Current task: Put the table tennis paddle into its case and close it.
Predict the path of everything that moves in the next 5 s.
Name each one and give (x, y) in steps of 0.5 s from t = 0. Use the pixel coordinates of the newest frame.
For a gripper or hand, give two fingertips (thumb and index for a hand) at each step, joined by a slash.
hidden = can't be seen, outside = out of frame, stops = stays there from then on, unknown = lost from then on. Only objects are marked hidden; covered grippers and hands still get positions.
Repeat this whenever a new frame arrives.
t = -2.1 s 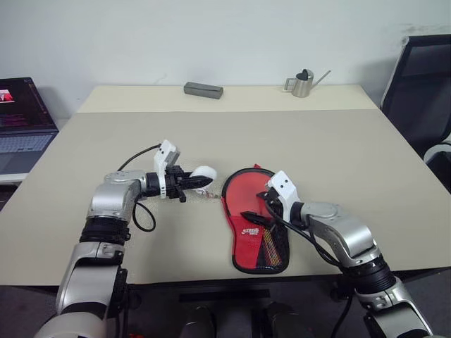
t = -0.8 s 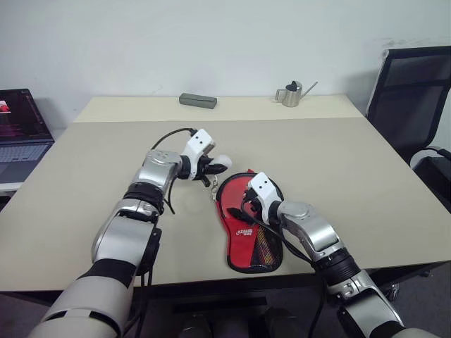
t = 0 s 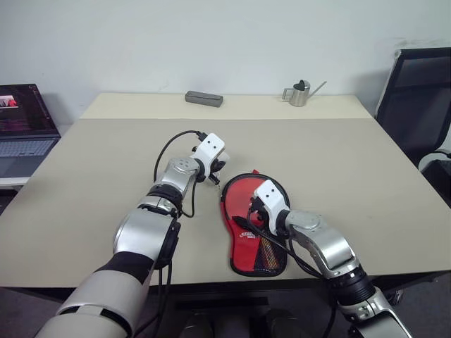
red and black paddle case: (255, 224) (259, 225) (260, 226) (262, 226) (262, 226) (258, 226) (252, 225) (259, 225) (264, 226) stops
white plush zipper charm: (219, 163) (241, 153) hidden hidden hidden hidden (264, 167) (272, 167) (278, 165) stops
white VR controller: hidden hidden (4, 125) (32, 141) (39, 176) (21, 189) hidden hidden hidden hidden hidden
left gripper: (225, 163)/(221, 159) (247, 154)/(243, 151) (254, 151)/(250, 148) (273, 156)/(269, 152) (281, 162)/(278, 157) (282, 166)/(277, 159) (249, 137)/(230, 123) (246, 169)/(230, 149) (248, 196)/(234, 172) (264, 206)/(252, 179) (265, 211)/(256, 185)
right gripper: (232, 218)/(250, 200) (235, 222)/(254, 204) (235, 227)/(256, 211) (236, 228)/(258, 213) (235, 230)/(257, 214) (232, 230)/(254, 213) (228, 226)/(247, 209) (248, 223)/(264, 205) (276, 225)/(286, 204) (301, 203)/(313, 183) (286, 184)/(301, 169)
human hand: outside outside outside (35, 121)/(51, 126) (48, 160)/(68, 169) (34, 165)/(58, 180) outside outside outside outside outside

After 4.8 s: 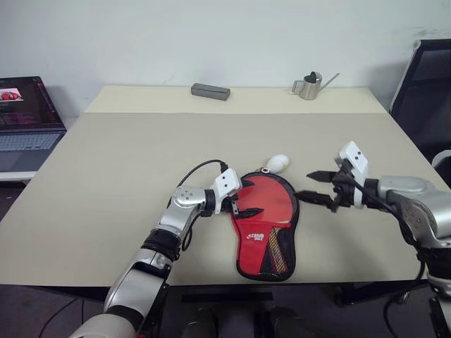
red and black paddle case: (265, 225) (265, 226) (265, 226) (265, 226) (264, 226) (266, 226) (268, 228) (271, 230) (274, 236) stops
white plush zipper charm: (278, 164) (278, 165) (278, 165) (277, 165) (280, 164) (298, 167) (315, 192) (324, 225) (325, 251) (327, 252) (329, 243)
left gripper: (264, 210)/(255, 184) (267, 212)/(258, 186) (270, 215)/(261, 188) (270, 217)/(262, 189) (270, 217)/(261, 189) (271, 218)/(262, 190) (272, 219)/(264, 192) (276, 221)/(267, 195) (280, 227)/(273, 199) stops
right gripper: (292, 194)/(306, 175) (277, 169)/(293, 158) (267, 164)/(284, 155) (268, 164)/(278, 158) (273, 162)/(279, 158) (290, 165)/(295, 161) (309, 192)/(314, 184) (320, 227)/(324, 217) (321, 255)/(322, 244) (322, 257)/(325, 239) (326, 238)/(331, 221)

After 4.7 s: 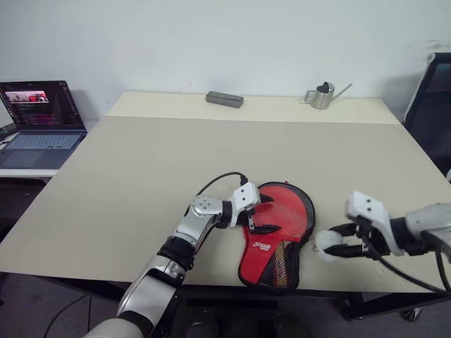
red and black paddle case: (276, 236) (277, 236) (274, 235) (271, 233) (270, 231) (263, 228) (252, 224) (250, 223) (260, 224) stops
white plush zipper charm: (329, 246) (328, 242) (329, 266) (327, 263) (324, 260) (318, 254) (309, 245) (307, 244) (316, 247) stops
left gripper: (281, 227)/(274, 200) (283, 227)/(275, 199) (280, 218)/(271, 192) (269, 205)/(259, 180) (251, 208)/(241, 184) (246, 211)/(236, 187) (245, 215)/(235, 190) (247, 218)/(238, 193) (261, 215)/(255, 188) (271, 222)/(267, 196) (274, 223)/(269, 196)
right gripper: (323, 251)/(328, 230) (328, 230)/(333, 215) (310, 199)/(323, 183) (287, 190)/(299, 180) (282, 187)/(290, 181) (273, 181)/(278, 177) (258, 175)/(262, 170) (256, 173)/(264, 165) (280, 182)/(288, 175) (314, 234)/(319, 219) (307, 244)/(316, 225)

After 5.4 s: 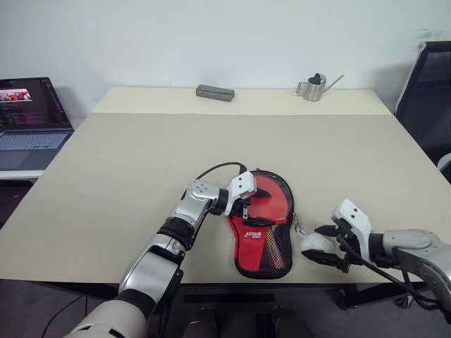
red and black paddle case: (261, 223) (260, 224) (260, 224) (262, 227) (266, 230) (267, 231) (268, 232) (268, 232) (268, 232) (264, 229) (262, 228)
white plush zipper charm: (317, 247) (320, 244) (331, 238) (327, 248) (329, 268) (330, 316) (324, 323) (326, 307) (322, 323) (305, 299) (304, 297)
left gripper: (276, 223)/(271, 196) (274, 224)/(270, 197) (274, 226)/(272, 198) (276, 228)/(277, 201) (279, 231)/(281, 204) (280, 233)/(282, 205) (282, 233)/(282, 206) (283, 233)/(282, 205) (283, 232)/(281, 205) (280, 225)/(279, 197) (237, 206)/(225, 182)
right gripper: (301, 252)/(314, 230) (308, 248)/(317, 232) (324, 243)/(331, 230) (321, 254)/(327, 240) (325, 274)/(329, 259) (329, 325)/(333, 307) (324, 336)/(329, 313) (321, 313)/(321, 284) (323, 296)/(314, 251) (302, 224)/(308, 195) (306, 193)/(317, 171)

